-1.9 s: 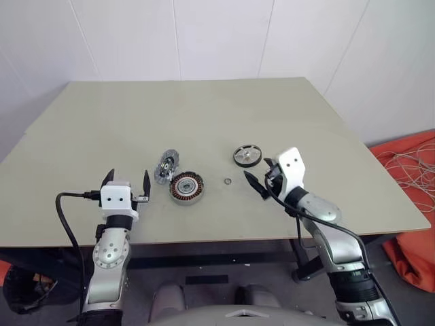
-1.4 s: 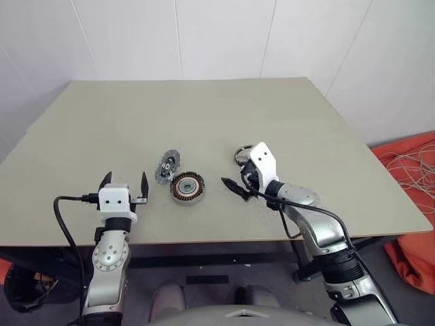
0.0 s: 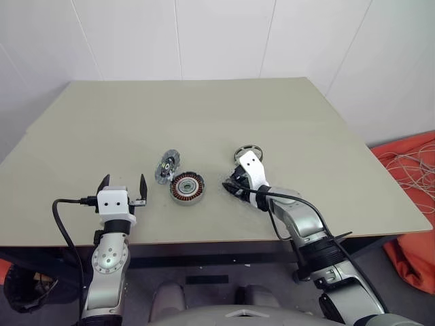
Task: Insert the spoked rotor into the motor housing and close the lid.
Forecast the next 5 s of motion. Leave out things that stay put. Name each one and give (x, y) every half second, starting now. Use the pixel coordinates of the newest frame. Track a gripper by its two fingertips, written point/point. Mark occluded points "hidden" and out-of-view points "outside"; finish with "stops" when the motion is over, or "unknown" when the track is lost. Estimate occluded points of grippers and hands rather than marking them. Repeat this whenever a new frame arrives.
small metal ring: (228, 181) hidden (200, 166) (189, 182) hidden hidden hidden (187, 185) hidden hidden (186, 185)
right gripper: (222, 183)/(231, 177) (219, 178)/(222, 175) (197, 169)/(200, 164) (186, 184)/(189, 181) (181, 188)/(184, 185) (182, 188)/(186, 183) (183, 184)/(186, 180) (183, 181)/(186, 177) (181, 184)/(184, 181) (177, 181)/(180, 178) (186, 169)/(188, 167)

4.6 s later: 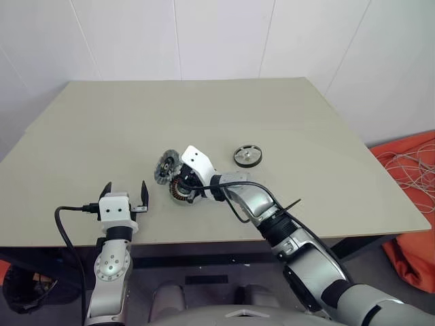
spoked rotor: (248, 156) (248, 156) (248, 156) (248, 156) (248, 156) (248, 156) (246, 154) (236, 156) (204, 175) (182, 188) (184, 184)
left gripper: (111, 181)/(143, 180) (111, 181)/(143, 181) (111, 181)/(143, 179) (112, 179)/(145, 178) (113, 179)/(145, 179) (113, 180)/(145, 179) (113, 180)/(145, 179) (113, 180)/(145, 179) (113, 180)/(146, 180) (117, 182)/(149, 183) (137, 185)/(166, 192)
right gripper: (176, 179)/(179, 177) (188, 166)/(190, 164) (222, 141)/(224, 139) (257, 137)/(277, 131) (252, 151)/(254, 147) (252, 158)/(244, 148) (250, 157)/(244, 151) (245, 161)/(243, 158) (218, 179)/(216, 176) (197, 191)/(194, 188) (197, 187)/(194, 184)

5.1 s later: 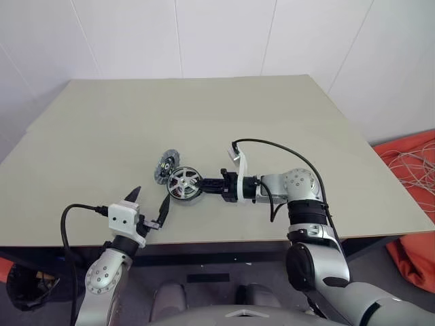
left gripper: (141, 186)/(169, 194) (150, 190)/(176, 200) stops
right gripper: (197, 186)/(194, 183) (196, 186)/(193, 183) (196, 183)/(192, 175) (210, 173)/(207, 168) (196, 168)/(194, 165) (186, 179)/(185, 177) (186, 183)/(188, 178) (189, 195)/(194, 170) (196, 205)/(191, 176) (200, 204)/(188, 179) (202, 202)/(188, 180)

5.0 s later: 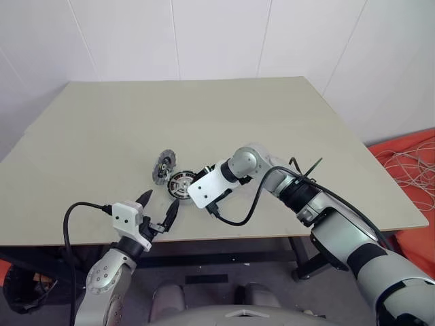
spoked rotor: (184, 185) (183, 185) (183, 186) (187, 191) (187, 191) (186, 191) (187, 190) (196, 185) (205, 181) stops
motor housing with copper coils: (184, 187) (183, 187) (183, 189) (187, 194) (187, 194) (186, 194) (187, 193) (196, 188) (205, 184) stops
round gray motor lid: (164, 167) (164, 168) (163, 168) (169, 170) (169, 170) (168, 170) (170, 169) (182, 163) (195, 158) (200, 157) (201, 154)
right gripper: (202, 202)/(188, 180) (201, 204)/(185, 177) (200, 204)/(185, 177) (198, 209)/(186, 180) (192, 210)/(184, 179) (191, 212)/(184, 180) (195, 213)/(187, 180) (202, 206)/(196, 175) (210, 198)/(205, 170) (207, 197)/(207, 169) (200, 193)/(207, 168)

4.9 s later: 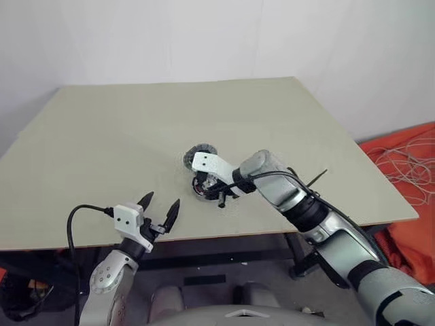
spoked rotor: (208, 183) (204, 172) (201, 172) (199, 173) (197, 173) (197, 175) stops
motor housing with copper coils: (208, 185) (204, 174) (201, 175) (199, 175) (197, 176) (197, 178) stops
round gray motor lid: (200, 157) (203, 143) (197, 144) (199, 146) (198, 146) (200, 148) (202, 149) (205, 150) stops
right gripper: (202, 196)/(206, 170) (194, 180)/(209, 161) (179, 177)/(201, 157) (191, 185)/(199, 160) (209, 196)/(201, 163) (204, 195)/(200, 164) (200, 194)/(199, 166) (196, 191)/(199, 165) (203, 194)/(201, 165) (206, 197)/(198, 167) (203, 194)/(199, 166)

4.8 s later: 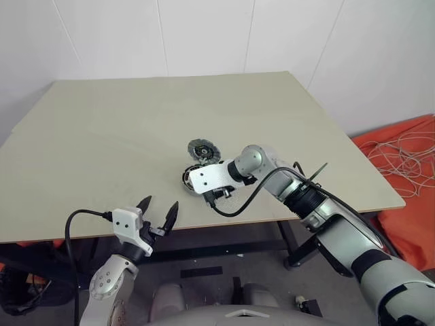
spoked rotor: (198, 177) (200, 176) (203, 172) (203, 169) (200, 168) (199, 168) (199, 168) (198, 168) (198, 168) hidden hidden
motor housing with copper coils: (198, 180) (200, 179) (203, 175) (203, 172) (200, 172) stops
round gray motor lid: (204, 151) (209, 151) (217, 150) hidden hidden hidden (215, 151) (205, 158) (201, 161) (200, 165) (200, 167)
right gripper: (205, 196)/(198, 167) (199, 191)/(200, 164) (195, 184)/(207, 161) (191, 178)/(208, 159) (185, 174)/(203, 156) (200, 167)/(211, 154) (216, 160)/(219, 152) (208, 156)/(211, 152) (200, 158)/(203, 155) (193, 167)/(196, 163) (189, 172)/(198, 157)

